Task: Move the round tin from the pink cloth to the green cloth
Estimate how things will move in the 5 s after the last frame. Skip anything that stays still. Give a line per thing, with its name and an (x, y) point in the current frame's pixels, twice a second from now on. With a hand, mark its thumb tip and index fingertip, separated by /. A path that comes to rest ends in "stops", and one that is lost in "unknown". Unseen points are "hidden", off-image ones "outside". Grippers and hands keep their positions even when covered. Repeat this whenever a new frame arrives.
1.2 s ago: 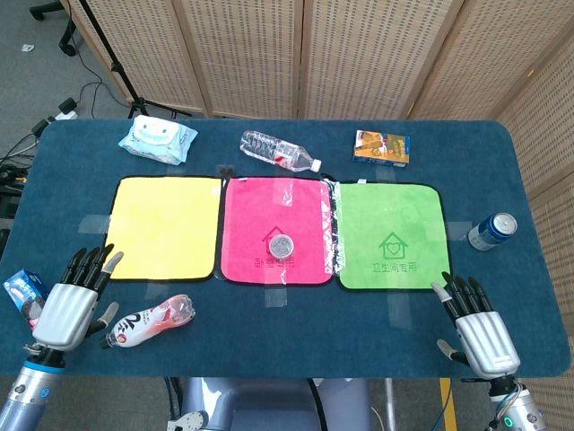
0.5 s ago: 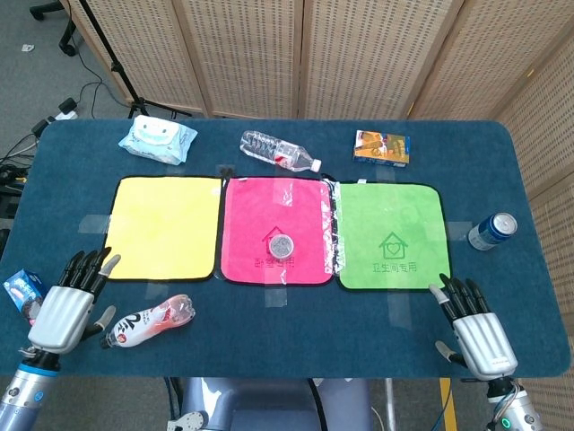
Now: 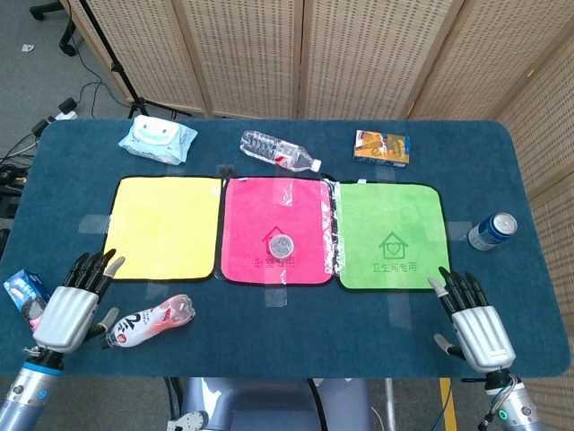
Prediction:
left robot hand: (117, 309)/(124, 258) (117, 308)/(124, 257) (120, 307)/(127, 256) (123, 308)/(130, 257) (124, 308)/(132, 257) (125, 309)/(132, 257) (125, 309)/(133, 257) (126, 311)/(135, 259) (126, 311)/(135, 259) (130, 313)/(138, 261) (135, 318)/(144, 267)
right robot hand: (436, 335)/(430, 278) (408, 320)/(387, 271) (375, 304)/(346, 267) (345, 293)/(321, 265) (329, 291)/(307, 270) (310, 286)/(291, 271) (295, 281)/(276, 269) (280, 278)/(261, 268) (262, 275)/(243, 267) (263, 268)/(244, 259) (274, 259)/(259, 250)

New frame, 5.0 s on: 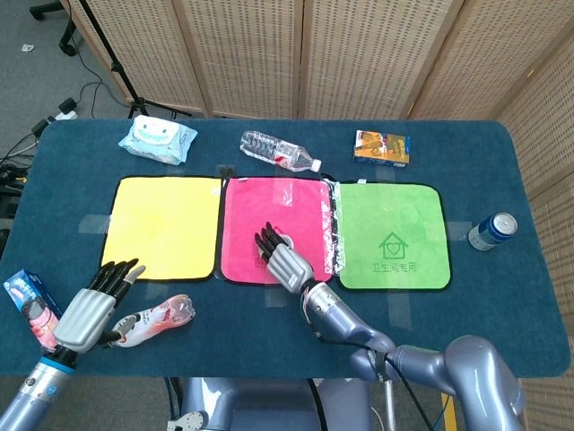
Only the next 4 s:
small round silver tin: (282, 246) (291, 242) (301, 237) (308, 233) hidden hidden (372, 220) (377, 220) (378, 220)
right robot hand: (274, 259)/(259, 250) (286, 252)/(272, 241) (298, 245)/(285, 235) (314, 238)/(302, 228) (332, 234)/(321, 223) (353, 230)/(344, 217) (367, 227)/(358, 215) (347, 243)/(334, 217) (369, 262)/(351, 218)

